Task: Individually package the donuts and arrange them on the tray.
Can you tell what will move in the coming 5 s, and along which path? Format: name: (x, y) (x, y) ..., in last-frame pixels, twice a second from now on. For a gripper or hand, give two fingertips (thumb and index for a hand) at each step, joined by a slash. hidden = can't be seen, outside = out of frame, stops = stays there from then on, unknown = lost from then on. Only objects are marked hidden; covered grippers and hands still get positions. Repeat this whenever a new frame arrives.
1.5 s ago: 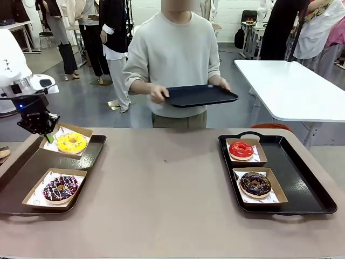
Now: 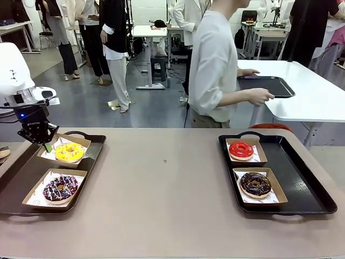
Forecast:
small black tray: (265, 87) (282, 92) (292, 98) stops
human hand on the left: (259, 72)/(256, 76) (267, 82)/(269, 81) (274, 88)/(278, 86) (276, 89)/(280, 87) stops
human hand on the right: (274, 97)/(269, 100) (295, 102)/(290, 105) (307, 107)/(304, 110) (304, 107)/(304, 110) (301, 106)/(302, 110) (299, 106)/(301, 111) stops
robot's left gripper: (49, 150)/(49, 150) (44, 152)/(44, 152) (51, 152)/(40, 153) (51, 151)/(41, 152) (51, 141)/(29, 142) (45, 148)/(22, 148) (41, 151)/(17, 151) (42, 151)/(19, 150) (39, 142)/(17, 147) outside outside

